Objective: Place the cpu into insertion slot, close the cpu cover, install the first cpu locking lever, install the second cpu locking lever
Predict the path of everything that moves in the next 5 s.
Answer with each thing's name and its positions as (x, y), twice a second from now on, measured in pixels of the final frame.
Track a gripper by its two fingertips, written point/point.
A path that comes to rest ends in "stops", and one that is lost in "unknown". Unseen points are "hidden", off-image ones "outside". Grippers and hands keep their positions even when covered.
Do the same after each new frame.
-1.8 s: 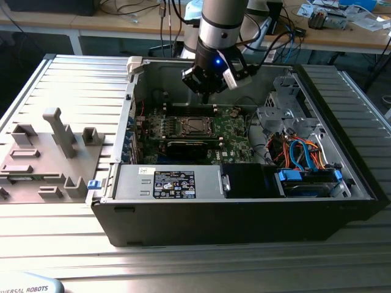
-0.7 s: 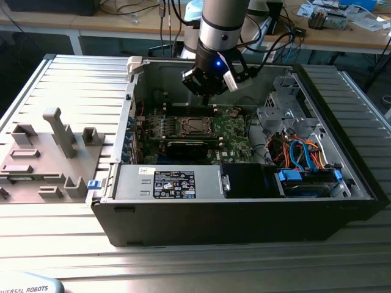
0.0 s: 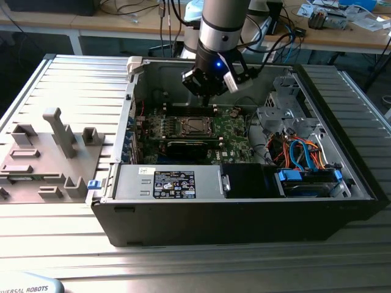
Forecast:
gripper: (205, 104)/(204, 104) (205, 104)/(204, 104) (205, 105)/(204, 105) (205, 106)/(205, 106) (205, 106)/(205, 106) (205, 107)/(205, 107) (205, 110)/(204, 110) (205, 112)/(204, 112) stops

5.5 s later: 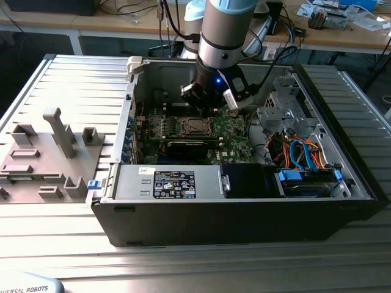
metal CPU socket cover: (203, 122) (203, 122) (203, 122) (203, 122) (201, 123) (199, 124) (197, 125) stops
gripper: (204, 115)/(204, 115) (204, 116)/(204, 116) (203, 117)/(203, 117) (202, 119)/(202, 119) (199, 123)/(199, 123) (194, 126)/(194, 126) (188, 128)/(188, 128) (186, 131)/(186, 131) (184, 132)/(184, 132) (182, 132)/(182, 132) (180, 133)/(180, 133)

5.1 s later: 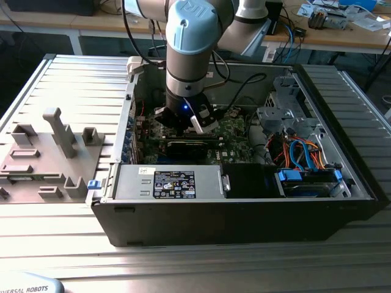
gripper: (180, 133)/(180, 133) (180, 133)/(180, 133) (180, 132)/(180, 132) (180, 132)/(180, 132) (180, 132)/(180, 132) (182, 130)/(181, 130) (186, 129)/(186, 129) (191, 127)/(190, 127) (194, 126)/(194, 126) (198, 125)/(197, 125) (198, 118)/(198, 118)

